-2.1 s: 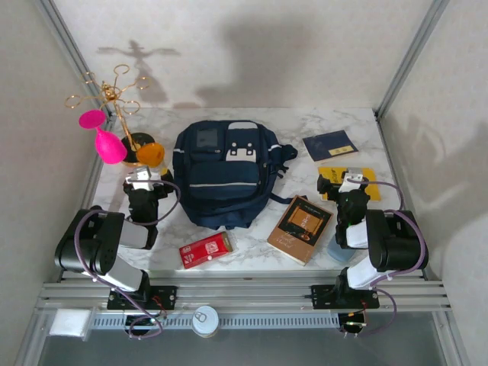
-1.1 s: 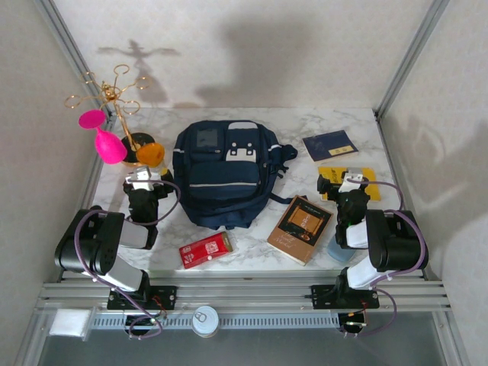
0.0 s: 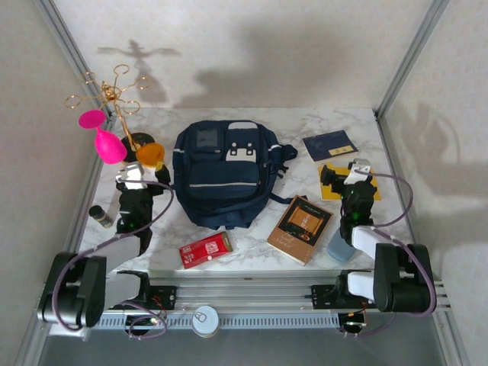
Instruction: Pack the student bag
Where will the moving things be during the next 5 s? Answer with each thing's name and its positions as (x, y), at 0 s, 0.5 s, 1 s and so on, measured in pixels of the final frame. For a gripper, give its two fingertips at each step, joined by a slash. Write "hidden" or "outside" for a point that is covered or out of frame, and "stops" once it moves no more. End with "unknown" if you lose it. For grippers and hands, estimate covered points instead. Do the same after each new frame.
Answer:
navy blue backpack: (226, 172) (226, 172) (226, 172) (231, 169) (236, 166) (240, 162) (242, 161) (239, 162) (236, 162) (236, 162) (256, 153)
robot's left gripper: (131, 170)/(158, 164) (121, 173)/(140, 157) (147, 189)/(163, 173) (176, 206)/(194, 192) (190, 206)/(208, 192) (200, 189)/(219, 177) (194, 169)/(215, 158) (199, 176)/(220, 164) (221, 197)/(241, 187) (230, 212)/(252, 203) (227, 192)/(247, 183)
robot's right gripper: (330, 164)/(356, 168) (333, 163)/(354, 176) (307, 168)/(326, 179) (266, 183)/(285, 192) (261, 185)/(267, 189) (268, 179)/(269, 180) (248, 189)/(254, 192) (272, 171)/(287, 180) (272, 169)/(286, 179) (276, 167)/(279, 170) (283, 152)/(284, 153)

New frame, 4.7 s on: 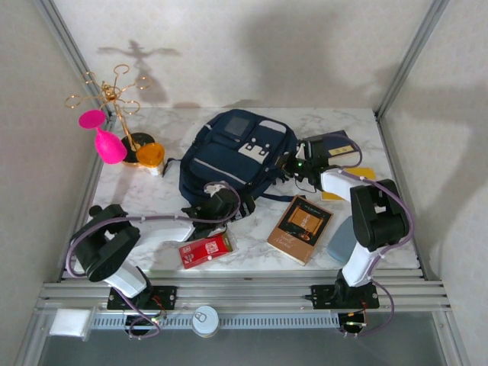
navy blue backpack: (236, 160) (270, 148) (271, 153) (269, 155) (269, 155) (269, 154) (270, 153) (269, 153) (264, 155) (258, 156) (255, 158)
robot's left gripper: (227, 210)/(249, 202) (225, 177)/(245, 169) (226, 183)/(246, 181) (260, 204)/(278, 209) (267, 191)/(282, 194) (275, 185)/(281, 186) (273, 190)/(273, 190) (260, 194)/(260, 194) (267, 194)/(267, 194) (268, 198)/(268, 198) (272, 198)/(272, 198)
robot's right gripper: (277, 164)/(277, 164) (290, 163)/(291, 164) (292, 175)/(292, 175) (291, 173)/(291, 174) (291, 173)/(291, 174) (291, 172)/(291, 173) (291, 171)/(292, 172) (296, 162)/(296, 162) (288, 147)/(298, 156) (280, 176)/(291, 193) (277, 175)/(281, 182)

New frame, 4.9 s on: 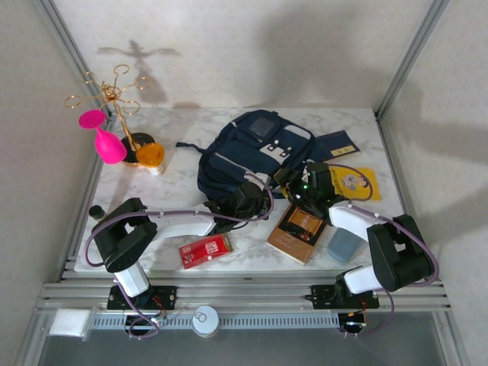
navy blue backpack: (254, 158) (258, 158) (262, 157) (263, 156) (264, 156) (263, 156) (263, 156) (262, 156) (261, 156) (258, 156) (258, 159)
robot's left gripper: (271, 198)/(271, 198) (263, 201)/(263, 201) (256, 201)/(256, 201) (260, 202)/(260, 202) (261, 201)/(261, 201) (236, 203)/(236, 203) (243, 204)/(243, 204) (248, 206)/(248, 206) (247, 204)/(247, 204) (243, 205)/(243, 205) (244, 208)/(244, 208)
robot's right gripper: (275, 177)/(281, 187) (292, 174)/(293, 175) (291, 164)/(304, 177) (269, 182)/(280, 201) (266, 184)/(269, 187) (281, 178)/(284, 180) (280, 179)/(297, 193) (259, 184)/(273, 199) (267, 186)/(270, 188) (285, 180)/(286, 180) (276, 175)/(293, 189)

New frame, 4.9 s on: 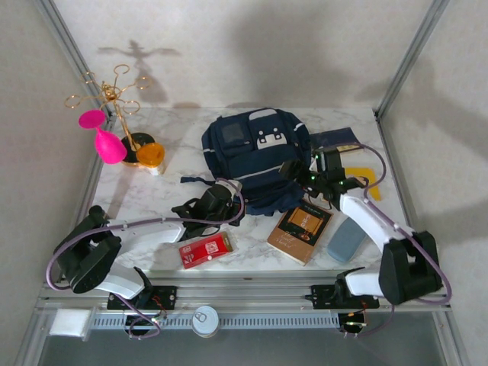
navy blue backpack: (258, 159) (257, 157) (257, 156) (256, 153) (255, 154) (256, 152) (258, 146) (258, 145) (258, 144) (258, 144) (254, 146)
robot's left gripper: (243, 208)/(243, 208) (246, 206)/(246, 206) (247, 204)/(247, 204) (228, 188)/(228, 188) (200, 175)/(200, 175) (205, 183)/(214, 183) (219, 177)/(228, 180) (232, 176)/(238, 179) (237, 171)/(238, 172) (227, 166)/(229, 167) (216, 164)/(218, 164)
robot's right gripper: (282, 172)/(299, 183) (258, 186)/(272, 205) (265, 191)/(267, 193) (272, 185)/(273, 185) (270, 185)/(270, 186) (269, 178)/(270, 179) (280, 164)/(281, 165) (282, 163)/(282, 163) (281, 162)/(282, 163) (281, 163)/(282, 164) (274, 165)/(275, 166)

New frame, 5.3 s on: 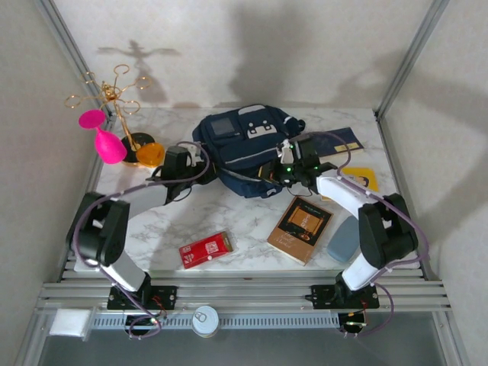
brown and black book: (300, 230) (300, 230) (300, 230) (300, 230) (290, 227) (288, 226) (288, 226) (288, 225) (287, 224) (288, 224) (291, 198)
robot's left gripper: (206, 168)/(212, 167) (223, 192)/(233, 191) (260, 217)/(272, 218) (270, 218)/(282, 219) (265, 219)/(277, 219) (262, 215)/(274, 214) (264, 221)/(274, 221) (263, 222)/(274, 222) (263, 222)/(274, 222) (264, 222)/(275, 222) (244, 190)/(260, 187)
robot's right gripper: (259, 175)/(260, 175) (269, 181)/(284, 186) (300, 212)/(322, 224) (306, 212)/(328, 225) (292, 213)/(316, 224) (293, 214)/(315, 225) (289, 222)/(305, 233) (292, 221)/(304, 229) (296, 220)/(301, 223) (300, 220)/(302, 221) (304, 197)/(305, 197)

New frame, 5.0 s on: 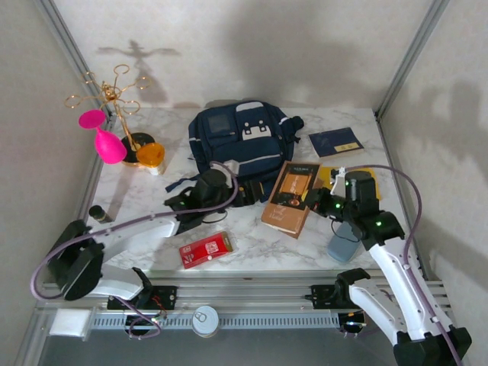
brown and black book: (291, 198) (268, 178) (262, 175) (261, 173) (265, 164) (263, 164) (273, 162) (311, 172) (320, 176) stops
robot's left gripper: (245, 190)/(261, 188) (236, 178)/(249, 177) (247, 176)/(251, 176) (248, 174)/(249, 174) (252, 165)/(253, 164) (249, 166)/(250, 165) (247, 167)/(252, 166) (246, 171)/(262, 178) (255, 175)/(268, 186) (252, 171)/(260, 177) (257, 177)/(258, 177)
robot's right gripper: (304, 197)/(305, 198) (285, 179)/(286, 179) (281, 178)/(281, 178) (277, 177)/(291, 181) (275, 180)/(278, 186) (277, 183)/(279, 185) (281, 183)/(282, 184) (318, 185)/(319, 187) (323, 186)/(325, 188) stops

